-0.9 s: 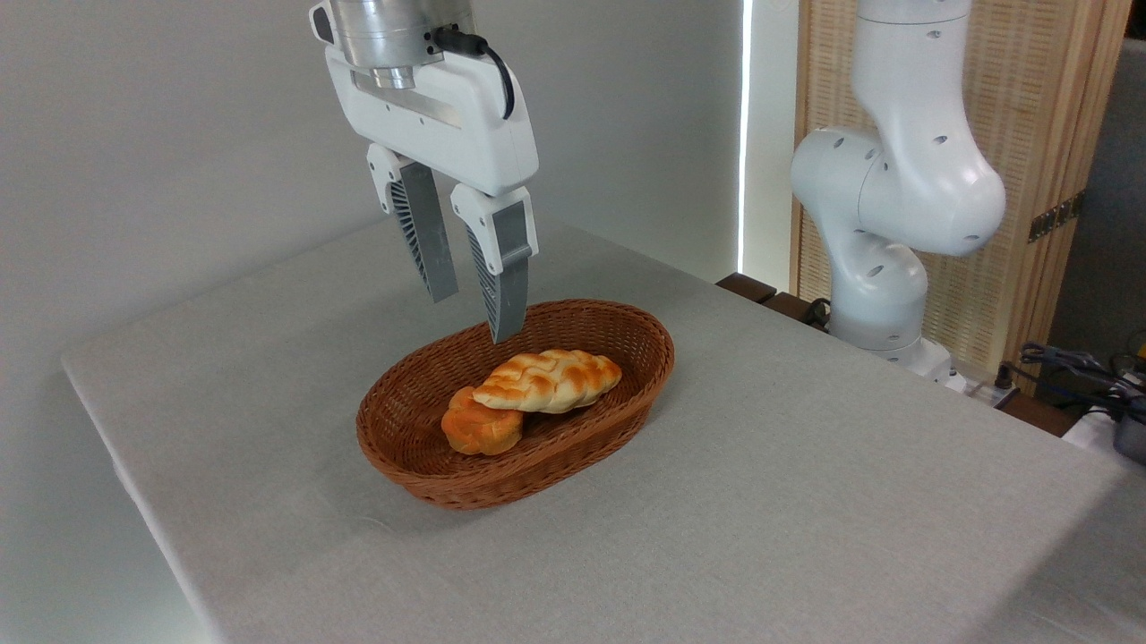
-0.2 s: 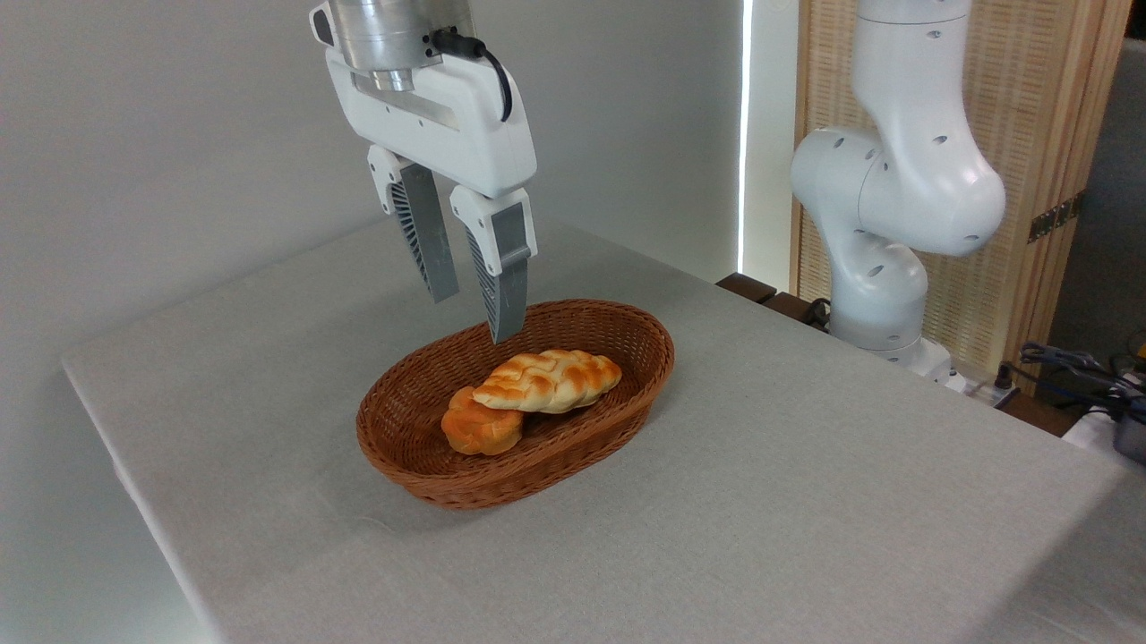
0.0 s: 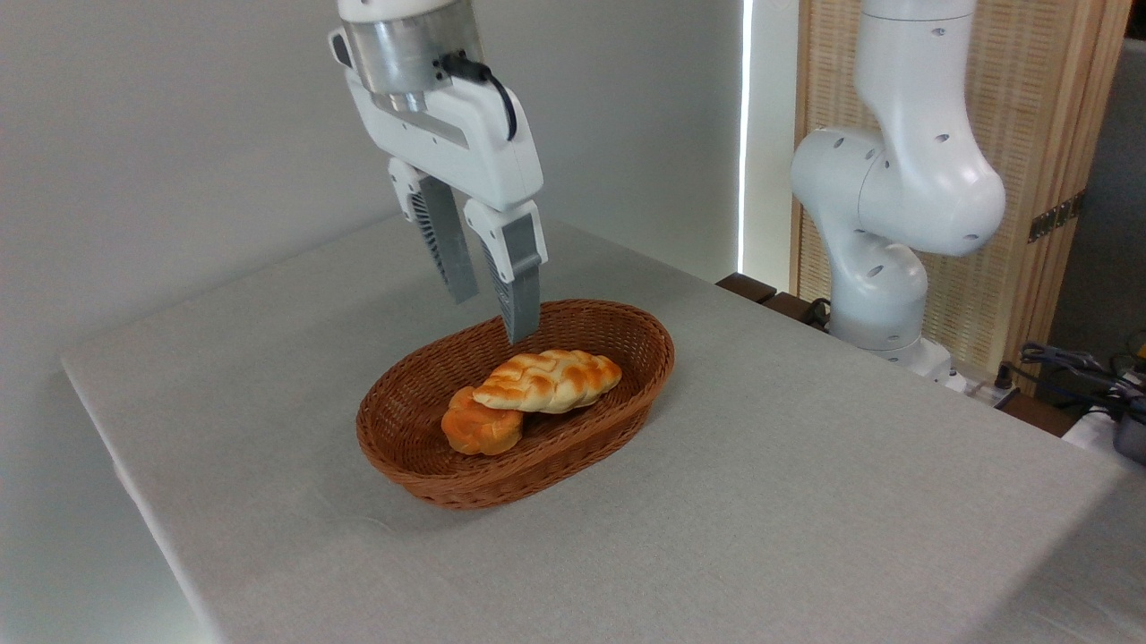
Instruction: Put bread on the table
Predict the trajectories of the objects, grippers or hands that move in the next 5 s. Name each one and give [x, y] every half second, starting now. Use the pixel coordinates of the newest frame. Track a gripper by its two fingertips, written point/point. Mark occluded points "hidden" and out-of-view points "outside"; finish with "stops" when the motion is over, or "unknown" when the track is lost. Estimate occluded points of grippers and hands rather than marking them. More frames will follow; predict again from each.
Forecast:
braided bread loaf: [548, 381] [548, 381] [548, 383] [544, 384] [541, 385] [541, 385] [541, 385] [539, 373] [533, 354] [540, 477] [528, 518]
robot gripper: [466, 299]/[523, 338] [541, 324]/[582, 361] [559, 354]/[575, 395] [552, 361]/[567, 402] [546, 367]/[561, 409] [546, 374]/[560, 414] [546, 377]/[558, 407] [545, 367]/[555, 390] [540, 347]/[553, 370] [544, 463]/[571, 494] [534, 505]/[561, 537]

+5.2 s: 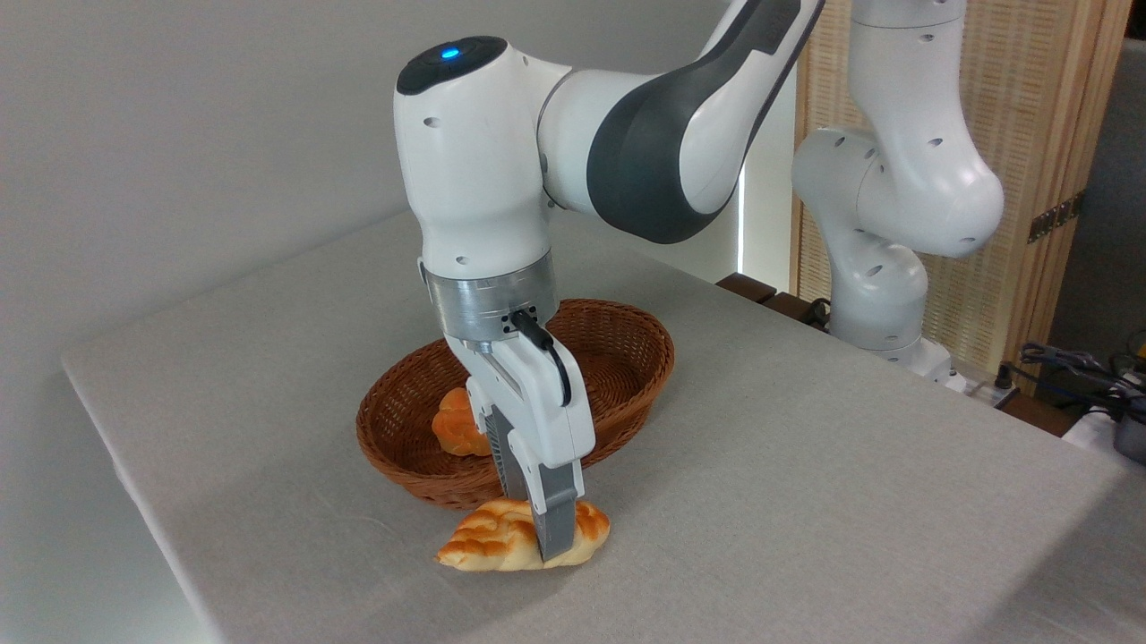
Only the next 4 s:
braided bread loaf: [523, 535] [524, 551] [532, 589] stops
robot gripper: [530, 522]/[557, 555] [520, 480]/[566, 535] [525, 413]/[580, 469] [455, 277]/[519, 322] [448, 281]/[510, 324] [450, 287]/[512, 328] [453, 292]/[514, 333] stops

